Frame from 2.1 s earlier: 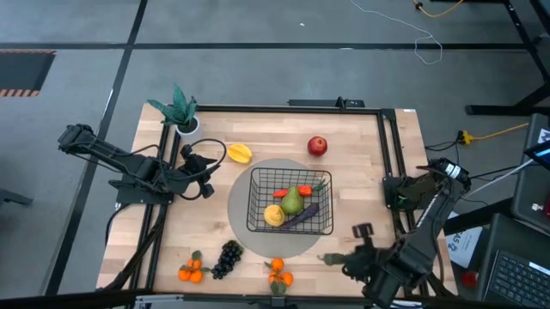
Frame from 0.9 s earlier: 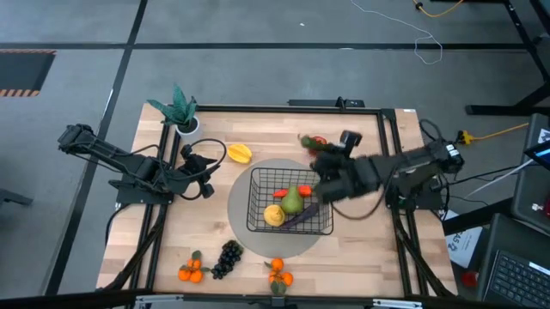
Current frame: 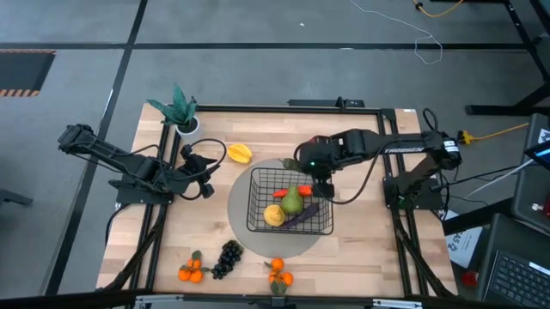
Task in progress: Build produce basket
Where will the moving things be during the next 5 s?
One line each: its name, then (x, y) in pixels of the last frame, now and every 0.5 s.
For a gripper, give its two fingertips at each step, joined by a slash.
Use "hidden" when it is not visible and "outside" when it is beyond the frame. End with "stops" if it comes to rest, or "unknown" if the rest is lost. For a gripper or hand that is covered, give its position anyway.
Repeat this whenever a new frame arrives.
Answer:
green cucumber: (295, 166) (295, 172) (293, 176) (290, 180) (290, 181) (290, 181) (280, 191) (270, 200) stops
robot's right gripper: (311, 172)/(311, 171) (306, 178)/(306, 177) (295, 173)/(295, 172) (294, 187)/(294, 186) (294, 189)/(293, 186) (293, 189)/(292, 185) (291, 192)/(291, 186) (290, 192)/(290, 185) (303, 187)/(303, 180) (328, 182)/(328, 175) (338, 176)/(340, 170)

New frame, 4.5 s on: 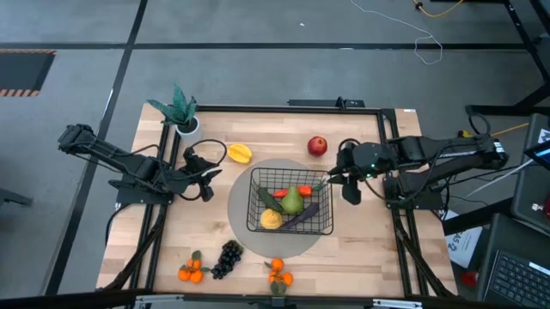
yellow starfruit: (239, 153) (239, 153) (239, 153) (239, 153) (239, 153) (239, 153) (240, 154) (239, 154) (236, 147) (241, 147) (251, 154)
robot's left gripper: (221, 165)/(223, 170) (219, 157)/(222, 161) (230, 141)/(233, 145) (240, 141)/(242, 145) (243, 134)/(246, 140) (242, 143)/(243, 149) (241, 149)/(242, 155) (239, 152)/(240, 156) (238, 151)/(238, 151) (244, 135)/(244, 135) (253, 143)/(253, 143)
robot's right gripper: (328, 182)/(328, 175) (338, 176)/(340, 170) stops

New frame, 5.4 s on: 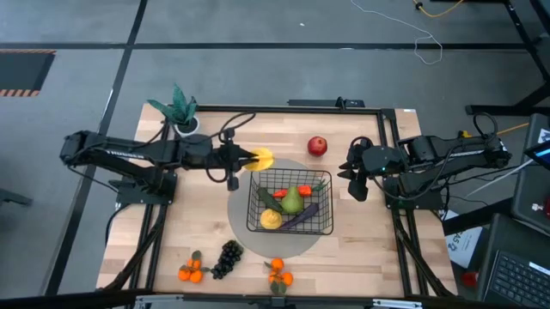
yellow starfruit: (259, 160) (266, 175) (272, 181) (281, 189) (282, 199) (278, 198) (277, 193) (277, 193) (268, 197) stops
robot's left gripper: (259, 158)/(259, 158) (263, 176)/(263, 177) (269, 179)/(269, 179) (279, 184)/(279, 184) (286, 199)/(286, 199) (278, 199)/(278, 199) (279, 192)/(279, 193) (279, 192)/(279, 193) (280, 187)/(279, 192) (268, 195)/(267, 200) (222, 218)/(220, 223)
robot's right gripper: (338, 175)/(340, 169) (338, 175)/(340, 169) (338, 175)/(339, 169) (337, 175)/(339, 169) (337, 175)/(339, 169) (337, 176)/(339, 170) (334, 178)/(335, 172) (319, 183)/(320, 176) (310, 188)/(311, 181) (311, 192)/(311, 185) (312, 196)/(311, 189)

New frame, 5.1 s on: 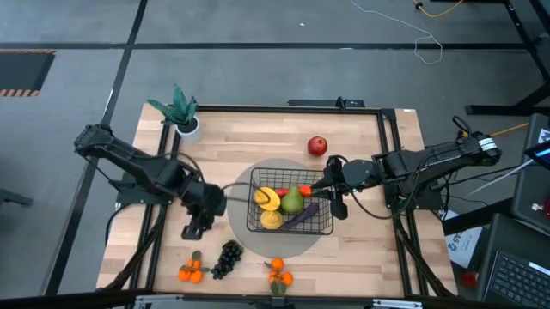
dark grape bunch: (227, 259) (227, 259) (227, 259) (227, 259) (227, 259) (227, 259) (227, 259) (227, 259) (220, 256) (230, 252) (250, 237)
robot's left gripper: (214, 223)/(212, 228) (214, 232)/(213, 237) (219, 226)/(219, 232) (217, 227)/(218, 236) (220, 246)/(221, 256) (228, 253)/(230, 262) (229, 258)/(231, 268) (230, 259)/(231, 264) (222, 265)/(223, 265) (228, 254)/(228, 254) (257, 239)/(257, 239)
robot's right gripper: (312, 196)/(311, 189) (312, 196)/(312, 189) (313, 198)/(313, 192) (319, 209)/(318, 203) (343, 221)/(344, 216) (351, 222)/(351, 216) stops

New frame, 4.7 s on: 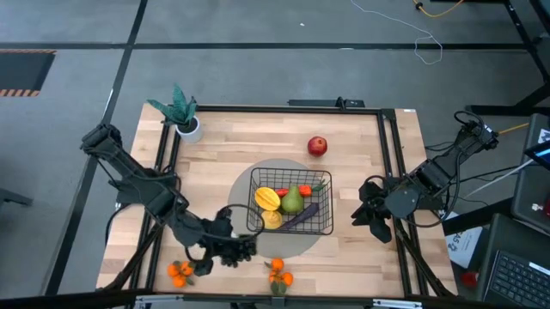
dark grape bunch: (240, 251) (257, 227) (274, 204) (278, 200) (279, 202) (282, 204) (290, 202) (289, 215) (283, 226) (295, 188) (294, 200)
robot's left gripper: (240, 253)/(240, 253) (265, 227)/(265, 227) (276, 204)/(276, 204) (277, 207)/(277, 207) (277, 207)/(277, 208) (279, 208)/(279, 209) (291, 199)/(291, 200) (290, 221)/(290, 221) (284, 231)/(284, 232) (294, 191)/(294, 192) (286, 227)/(286, 227)
robot's right gripper: (353, 225)/(353, 219) (352, 223)/(351, 216) (342, 203)/(342, 195) (339, 197)/(340, 189) (332, 193)/(334, 186) stops

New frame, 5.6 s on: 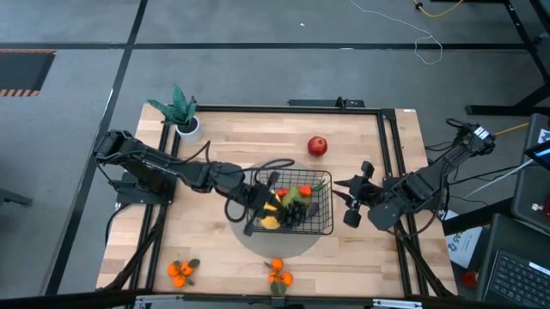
dark grape bunch: (293, 215) (294, 202) (294, 194) (296, 202) (298, 221) stops
robot's left gripper: (291, 215)/(291, 215) (292, 200)/(292, 200) (294, 196)/(293, 202) (295, 188)/(294, 197) (295, 187)/(294, 198) stops
robot's right gripper: (332, 191)/(335, 184) (330, 193)/(332, 186) (330, 193)/(332, 186) (330, 193)/(332, 186) (330, 193)/(332, 186) (329, 167)/(333, 161) (330, 131)/(335, 125) (325, 133)/(330, 128) (319, 141)/(322, 137) (318, 144)/(321, 139) (319, 140)/(323, 135)

